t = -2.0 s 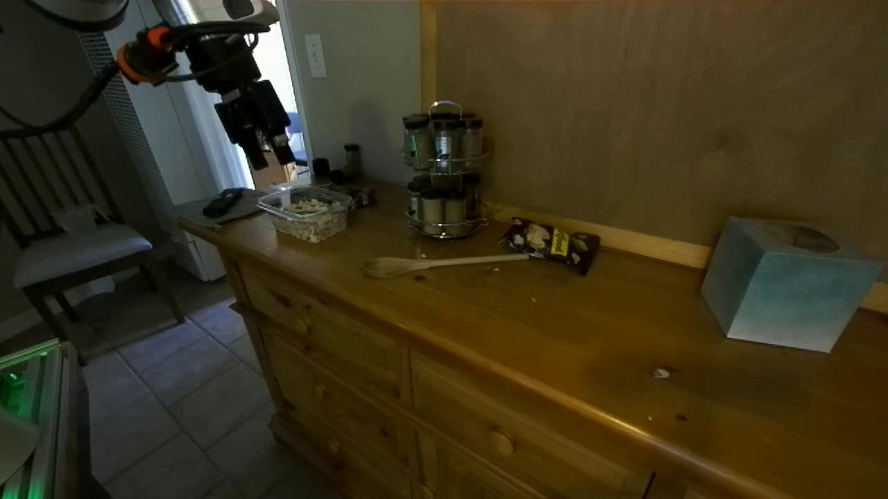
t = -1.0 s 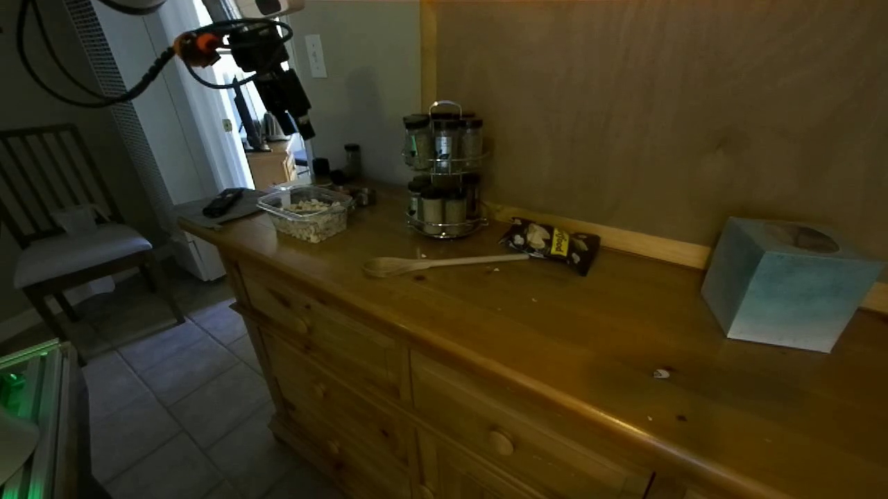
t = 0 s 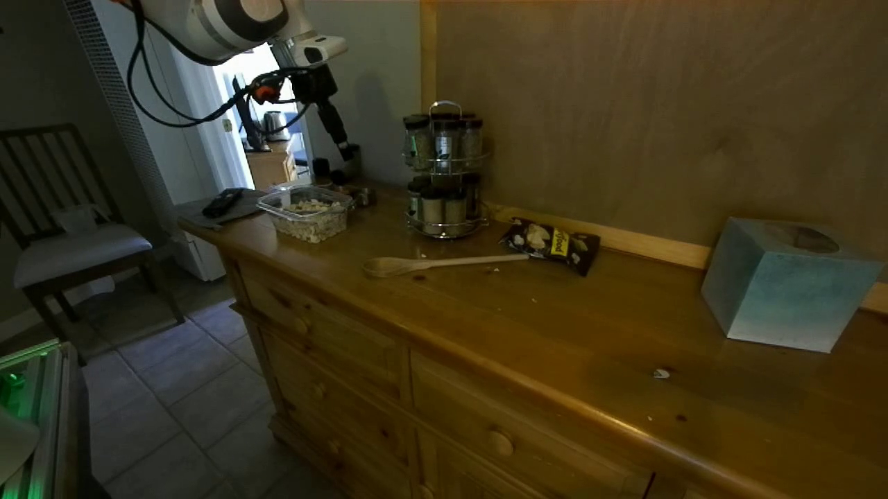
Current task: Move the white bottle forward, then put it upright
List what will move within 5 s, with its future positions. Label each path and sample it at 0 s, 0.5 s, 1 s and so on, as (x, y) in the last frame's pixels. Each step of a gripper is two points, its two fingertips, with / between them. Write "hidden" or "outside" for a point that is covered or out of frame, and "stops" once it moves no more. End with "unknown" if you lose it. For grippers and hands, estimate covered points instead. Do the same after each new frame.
gripper: (350, 158)/(345, 149) (350, 157)/(344, 148) (361, 160)/(356, 152) (390, 166)/(384, 160) (402, 177)/(394, 171) (413, 183)/(403, 177) (417, 186)/(409, 181) (419, 188)/(410, 184) (421, 192)/(413, 187) (421, 194)/(416, 192) (410, 192)/(405, 189)

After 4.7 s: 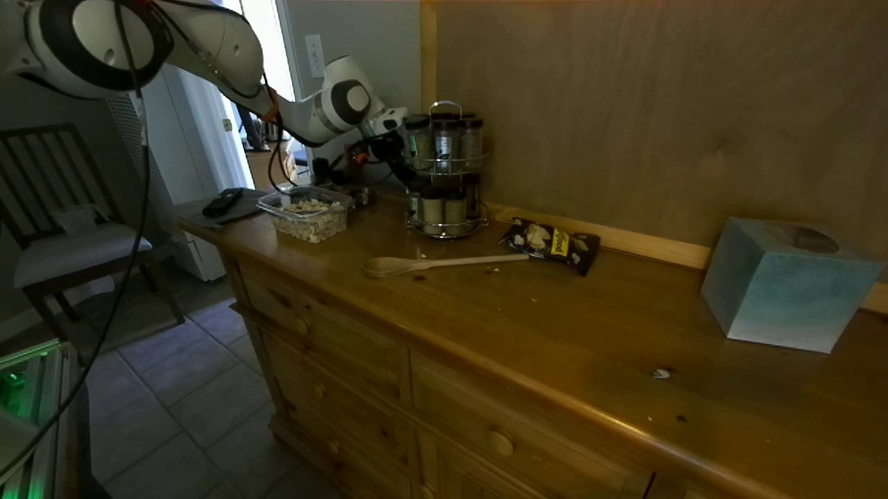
white patterned bottle: hidden (405, 186) (393, 179) (388, 170) (370, 172) (364, 174) (364, 180) (365, 194) (366, 192) (361, 196) (356, 211)
clear plastic food container: (307, 213) (307, 213) (307, 213) (307, 213) (307, 213) (307, 214) (307, 215) (309, 214) (324, 215) stops
gripper: (419, 194)/(414, 191) (400, 190)/(395, 187) (381, 189)/(376, 188) (385, 169)/(379, 171) (363, 176)/(354, 179) (357, 175)/(348, 178) (359, 178)/(350, 183) (363, 195)/(353, 202) (363, 201)/(353, 207) (358, 190)/(348, 195) (345, 226)/(337, 228)

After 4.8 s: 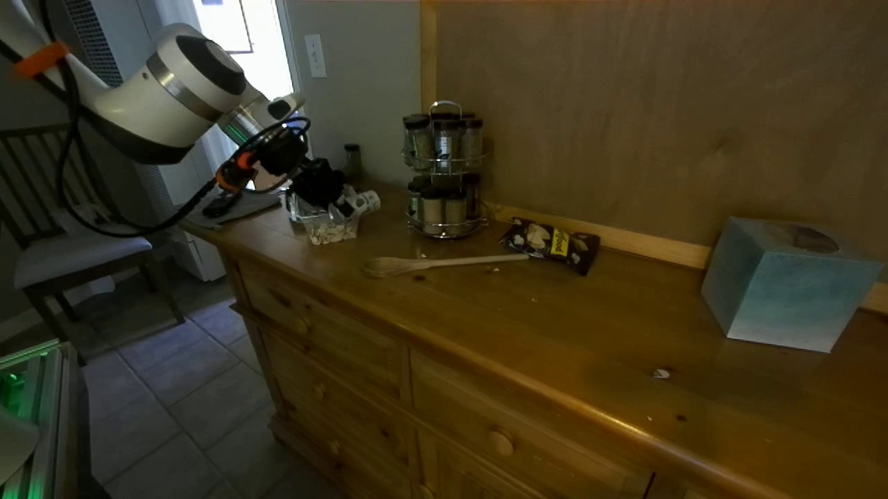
white patterned bottle: (357, 205) (355, 220) (359, 226) (361, 226) (365, 223) (368, 230) (370, 238) stops
gripper: (350, 212)/(341, 215) (343, 230)/(336, 232) (351, 235)/(344, 237) (351, 233)/(343, 235) (358, 233)/(349, 233) (364, 245)/(353, 243) (369, 253)/(358, 249) (373, 250)/(351, 243) (361, 253)/(340, 241) (340, 231)/(325, 215) (294, 227)/(279, 207)

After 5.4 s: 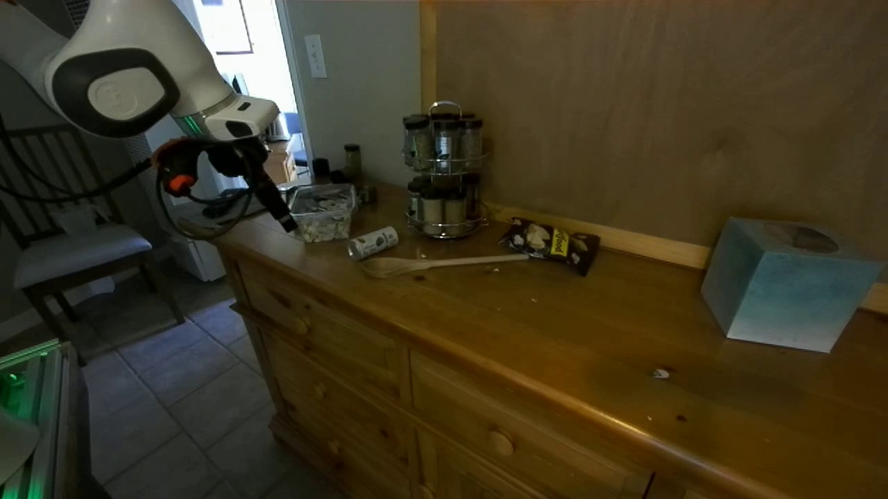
gripper: (293, 227)/(279, 208) (280, 239)/(272, 217) (275, 221)/(265, 199) (292, 204)/(279, 177) (339, 224)/(328, 199) (361, 232)/(350, 209) (372, 236)/(362, 212) (379, 244)/(369, 220) (382, 250)/(372, 230) stops

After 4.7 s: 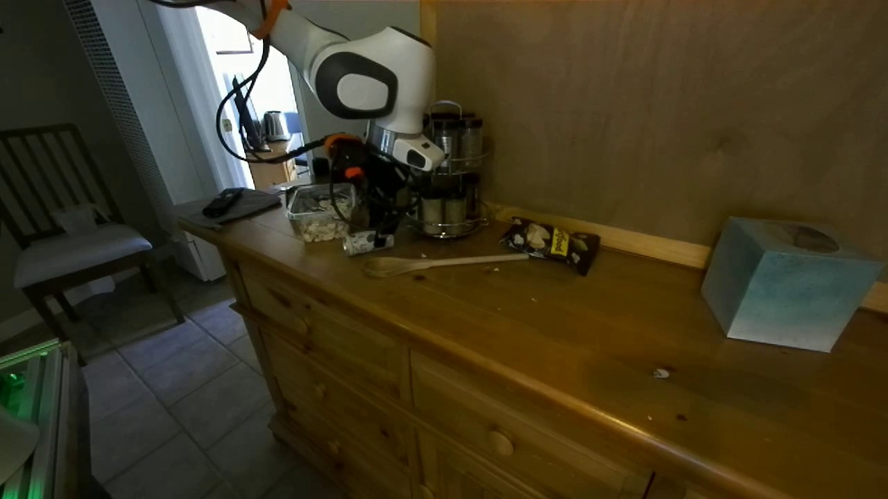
gripper: (379, 247)/(374, 236) (379, 247)/(374, 236) (374, 259)/(368, 245) (365, 262)/(359, 246) (361, 262)/(357, 246) (364, 257)/(362, 237) (371, 258)/(371, 234) (383, 250)/(384, 226) stops

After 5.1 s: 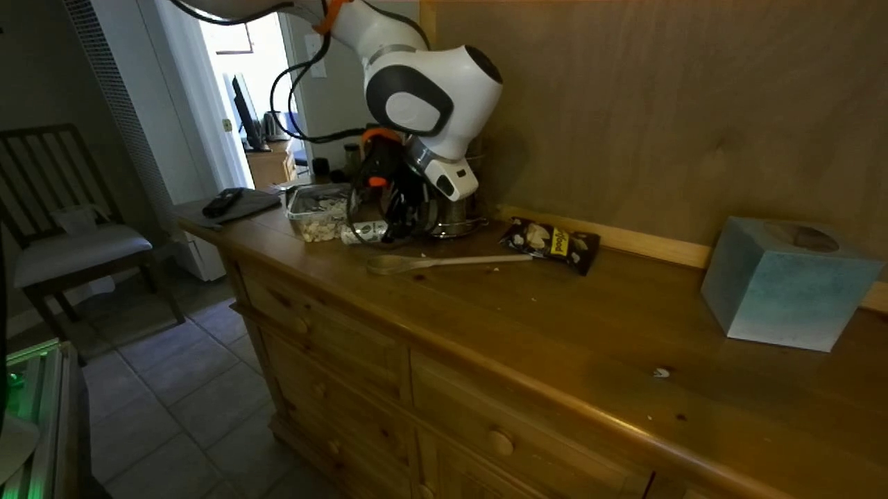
white patterned bottle: (365, 233) (348, 217) (331, 202) (315, 187) (318, 189) (334, 193) (347, 198) (352, 207) (357, 216) stops
gripper: (386, 244)/(386, 228) (374, 228)/(371, 215) (349, 198)/(344, 190) (332, 170)/(326, 166) (329, 164)/(323, 160) (342, 164)/(334, 160) (359, 176)/(349, 172) (361, 184)/(349, 180) (366, 199)/(353, 195) stops

